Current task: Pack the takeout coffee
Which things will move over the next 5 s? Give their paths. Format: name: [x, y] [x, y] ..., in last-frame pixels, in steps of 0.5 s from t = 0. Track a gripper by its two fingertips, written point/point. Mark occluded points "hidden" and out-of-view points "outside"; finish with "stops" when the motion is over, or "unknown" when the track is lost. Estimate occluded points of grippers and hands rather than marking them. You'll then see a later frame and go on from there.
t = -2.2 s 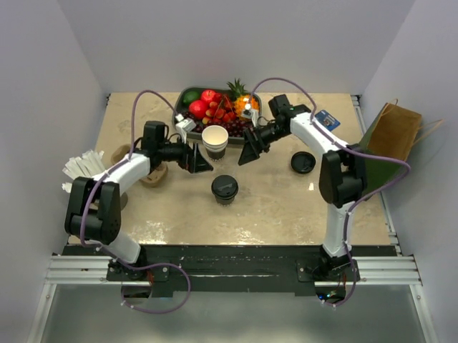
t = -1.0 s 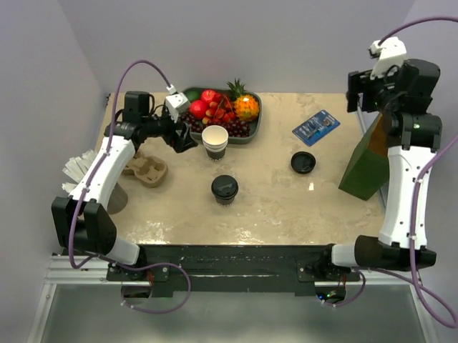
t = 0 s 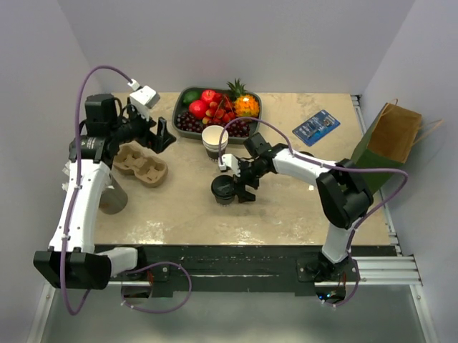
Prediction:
coffee cup with black lid: [224, 189] [211, 191] [183, 200] [165, 206] [157, 206] stops
robot's left gripper: [156, 124]/[175, 138] [145, 116]/[166, 128] [135, 117]/[158, 126] [132, 117]/[156, 127] [129, 128]/[150, 139] [133, 152]/[148, 159] [132, 156]/[146, 162] [133, 155]/[146, 162] [135, 157]/[146, 162] stops
robot's right gripper: [239, 202]/[239, 181] [219, 209]/[216, 188] [193, 219]/[189, 199] [167, 225]/[165, 205] [180, 214]/[179, 191] [226, 174]/[231, 151] [232, 172]/[239, 149] stops

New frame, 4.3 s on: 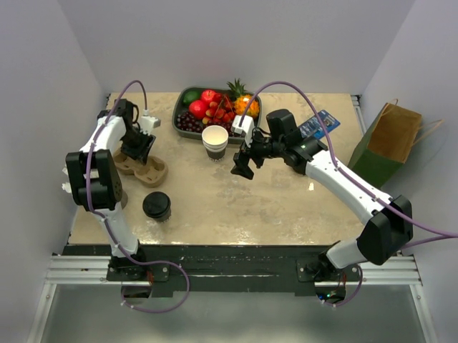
brown pulp cup carrier: [140, 165] [140, 164] [139, 163] [138, 151] [138, 148] [137, 145] [156, 150] [173, 157] [181, 166] stops
brown pulp cup carrier: [140, 166] [140, 165] [139, 164] [138, 153] stops
robot's left gripper: [136, 159]/[145, 163] [136, 161]/[144, 165] [136, 157]/[143, 160] [134, 146]/[142, 148] [135, 144]/[143, 144] [136, 141]/[144, 141] [154, 131]/[161, 134] [174, 147]/[179, 151] [182, 158]/[187, 162] stops
robot's right gripper: [232, 172]/[240, 149] [231, 172]/[240, 149] [231, 172]/[239, 149] [230, 172]/[238, 149] [229, 172]/[237, 150] [229, 166]/[238, 144] [281, 99]/[304, 82] [366, 54]/[402, 49] [407, 108]/[447, 108] [413, 139]/[441, 142] [407, 137]/[419, 138]

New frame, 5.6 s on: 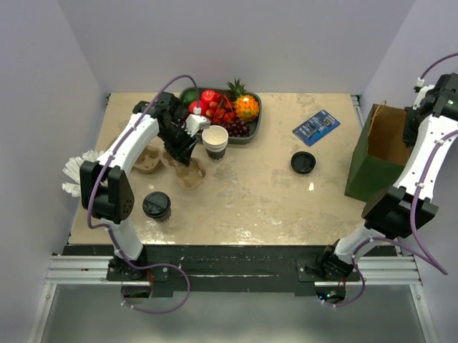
brown pulp cup carrier: [183, 169] [182, 164] [180, 145] [181, 123] [210, 122] [243, 133] [260, 142] [265, 148] [263, 151] [265, 153] [270, 153]
green paper bag: [381, 153] [358, 135] [297, 131] [278, 139] [271, 154] [269, 160] [268, 161] [270, 159] [272, 159] [276, 157] [276, 157]
robot's left gripper: [184, 159]/[189, 165] [183, 154]/[187, 160] [178, 131]/[185, 138] [172, 106]/[180, 113] [201, 113]/[206, 122] [241, 123]/[243, 133] [257, 130]/[260, 139] [260, 138]/[262, 146] [257, 142]/[261, 149] [256, 144]/[261, 150] [261, 143]/[266, 149]
robot's right gripper: [409, 144]/[409, 144] [369, 117]/[369, 117] [315, 115]/[315, 115] [294, 123]/[294, 123] [283, 142]/[283, 142] [277, 147]/[277, 147] [281, 142]/[281, 142] stops

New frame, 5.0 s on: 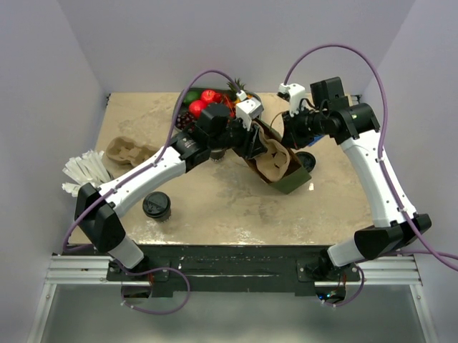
brown pulp cup carrier: [270, 153] [269, 154] [268, 156] [269, 157] [273, 162] [271, 162] [271, 162] [270, 164] [270, 164] [268, 164] [264, 165]
robot's left gripper: [260, 143]/[266, 149] [258, 142]/[264, 148] [259, 144]/[265, 151] [264, 145]/[269, 152] [270, 149]/[274, 157] [266, 147]/[271, 154] [264, 148]/[270, 155] [263, 151]/[269, 158] [263, 151]/[269, 158] [261, 153]/[267, 160] [259, 153]/[265, 160]
robot's right gripper: [283, 144]/[283, 144] [283, 144]/[283, 143] [284, 142]/[285, 141] [284, 142]/[284, 142] [282, 143]/[282, 142] [282, 142]/[282, 142] [279, 138]/[287, 132] [278, 137]/[286, 131] [277, 151]/[285, 145] [283, 149]/[283, 149] [280, 149]/[280, 149]

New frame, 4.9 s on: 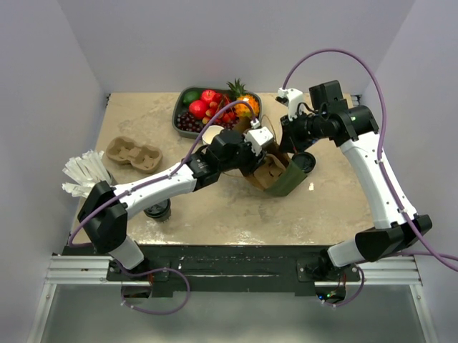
brown pulp cup carrier: [264, 165] [264, 166] [265, 166] [268, 166] [270, 167] [271, 167] [272, 169] [275, 167] [280, 166] [283, 168] [286, 170]
green paper bag: [268, 158] [265, 159] [265, 159] [266, 157] [267, 159] [270, 160] [272, 160] [276, 159] [281, 159] [283, 161] [284, 162]
robot's left gripper: [259, 153]/[265, 161] [259, 155]/[264, 163] [262, 154]/[267, 162] [263, 153]/[268, 160] [265, 154]/[271, 160] [267, 158]/[272, 165] [267, 159]/[273, 166] [269, 158]/[274, 164] [275, 154]/[281, 159] [278, 155]/[284, 159] [278, 154]/[287, 161]

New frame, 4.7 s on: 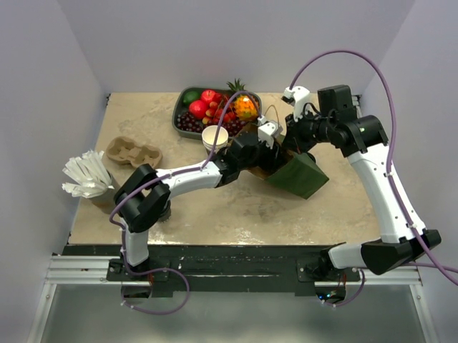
brown pulp cup carrier: [285, 169] [288, 171] [288, 171] [273, 181] [269, 180] [269, 176] [269, 174] [271, 175] [275, 176] [277, 177] [280, 179]
green paper bag: [283, 161] [285, 162] [288, 161] [274, 167] [269, 167] [267, 167] [265, 176] [266, 179] [270, 175] [276, 168] [281, 161]
robot's left gripper: [279, 155]/[285, 160] [276, 154]/[289, 164] [272, 147]/[288, 160] [259, 138]/[269, 162] [252, 159]/[247, 189] [258, 177]/[249, 200] [251, 206]/[243, 227] [259, 202]/[253, 222] [262, 190]/[260, 195] [261, 154]/[258, 183] [255, 137]/[252, 167]
robot's right gripper: [283, 145]/[283, 145] [283, 145]/[283, 145] [287, 142]/[287, 142] [287, 146]/[288, 146] [283, 152]/[284, 152] [283, 150]/[284, 149] [281, 169]/[281, 169] [282, 175]/[282, 175] [277, 165]/[277, 165] [285, 150]/[286, 149] [285, 141]/[293, 136]

